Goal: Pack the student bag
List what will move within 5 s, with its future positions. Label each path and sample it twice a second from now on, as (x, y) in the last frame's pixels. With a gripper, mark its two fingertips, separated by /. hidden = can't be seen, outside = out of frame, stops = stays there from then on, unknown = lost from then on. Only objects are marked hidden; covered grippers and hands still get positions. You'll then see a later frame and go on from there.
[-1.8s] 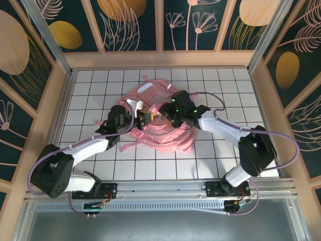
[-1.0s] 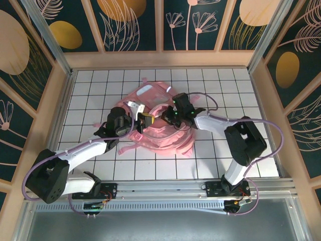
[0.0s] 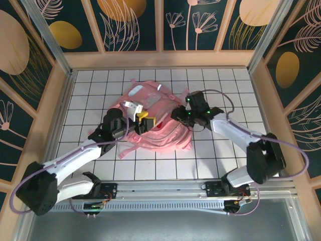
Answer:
pink backpack: (151, 117) (152, 117) (154, 118) (160, 123) (156, 126) (154, 126) (154, 126) (154, 126) (156, 129) stops
robot's left gripper: (148, 114)/(155, 118) (137, 113)/(151, 121) (140, 119)/(151, 125) (153, 130)/(163, 133) (148, 138)/(157, 140) (161, 124)/(166, 136) (165, 131)/(165, 138) (165, 135)/(165, 135) (169, 133)/(169, 133) (168, 133)/(168, 133) (166, 134)/(166, 134)
robot's right gripper: (172, 117)/(176, 120) (185, 118)/(191, 120) (184, 121)/(190, 122) (179, 123)/(184, 124) (170, 115)/(174, 116) (183, 112)/(193, 112) (194, 127)/(208, 130) (176, 137)/(182, 137) (172, 137)/(179, 136) (172, 136)/(173, 136) (180, 135)/(180, 135)

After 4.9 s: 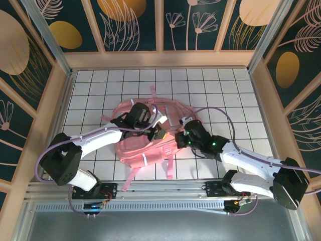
pink backpack: (155, 131) (152, 128) (148, 124) (144, 121) (146, 119) (157, 116) stops
robot's left gripper: (166, 133)/(166, 133) (161, 134)/(162, 135) (129, 117)/(145, 124) (123, 143)/(136, 134) (121, 137)/(133, 126) (130, 113)/(146, 108) (132, 136)/(145, 127) (147, 134)/(154, 124) (151, 130)/(151, 129) stops
robot's right gripper: (177, 135)/(177, 135) (177, 138)/(177, 138) (177, 142)/(184, 141) (173, 109)/(180, 110) (180, 122)/(183, 122) (176, 141)/(180, 141) (174, 137)/(180, 137) (160, 146)/(167, 145) (156, 140)/(164, 139) (156, 137)/(165, 137) (161, 138)/(163, 138)

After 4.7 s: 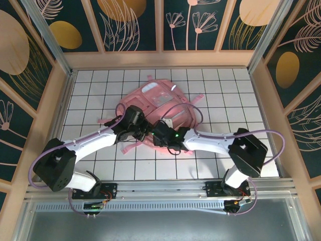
pink backpack: (157, 116) (157, 116) (157, 116) (156, 117) (155, 117) (154, 118) (155, 118) (156, 119) (157, 121) (157, 123) (156, 124)
robot's left gripper: (152, 128)/(152, 128) (152, 128)/(152, 128) (151, 128)/(151, 128) (144, 127)/(144, 127) (134, 131)/(141, 124) (144, 141)/(152, 130) (150, 135)/(151, 134) (145, 130)/(146, 130) (136, 133)/(144, 128) (136, 142)/(143, 134) (145, 141)/(149, 133)
robot's right gripper: (158, 138)/(166, 138) (159, 137)/(165, 137) (162, 138)/(162, 138) (165, 136)/(166, 136) (163, 140)/(163, 140) (161, 139)/(161, 139) (161, 140)/(162, 140) (159, 139)/(159, 139) (156, 144)/(157, 144) (154, 145)/(155, 145) (151, 145)/(151, 145)

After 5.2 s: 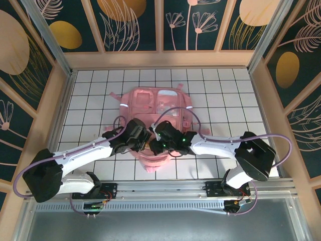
robot's left gripper: (147, 141)/(149, 136) (147, 140)/(147, 139) (142, 138)/(142, 138) (129, 142)/(135, 135) (132, 146)/(136, 135) (144, 143)/(146, 138) (144, 139)/(144, 139) (140, 136)/(141, 136) (136, 134)/(137, 134) (136, 141)/(141, 133) (143, 146)/(146, 140)

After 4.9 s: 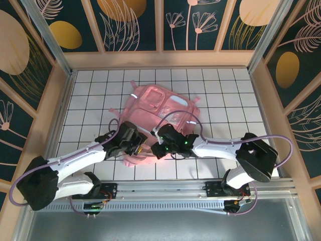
pink backpack: (157, 124) (157, 124) (158, 123) (158, 123) (159, 124) (159, 124) (159, 124) (161, 124) (163, 124) stops
robot's left gripper: (142, 147)/(146, 140) (146, 140)/(146, 140) (143, 138)/(143, 138) (132, 135)/(140, 131) (133, 146)/(141, 136) (143, 146)/(146, 142) (145, 141)/(145, 141) (143, 138)/(144, 138) (137, 137)/(146, 133) (143, 149)/(150, 141) (149, 144)/(149, 143)

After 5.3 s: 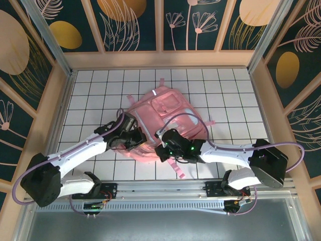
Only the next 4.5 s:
robot's left gripper: (145, 140)/(145, 140) (141, 138)/(141, 138) (140, 135)/(141, 135) (135, 131)/(135, 131) (134, 132)/(140, 131) (113, 111)/(131, 107) (113, 121)/(130, 117) (81, 107)/(103, 105) (86, 115)/(105, 115) (87, 113)/(105, 111)
robot's right gripper: (157, 150)/(157, 150) (154, 148)/(154, 148) (155, 146)/(155, 146) (164, 152)/(168, 149) (158, 142)/(165, 140) (195, 120)/(207, 126) (196, 123)/(210, 130) (220, 100)/(240, 103) (221, 121)/(238, 123) (216, 110)/(232, 112)

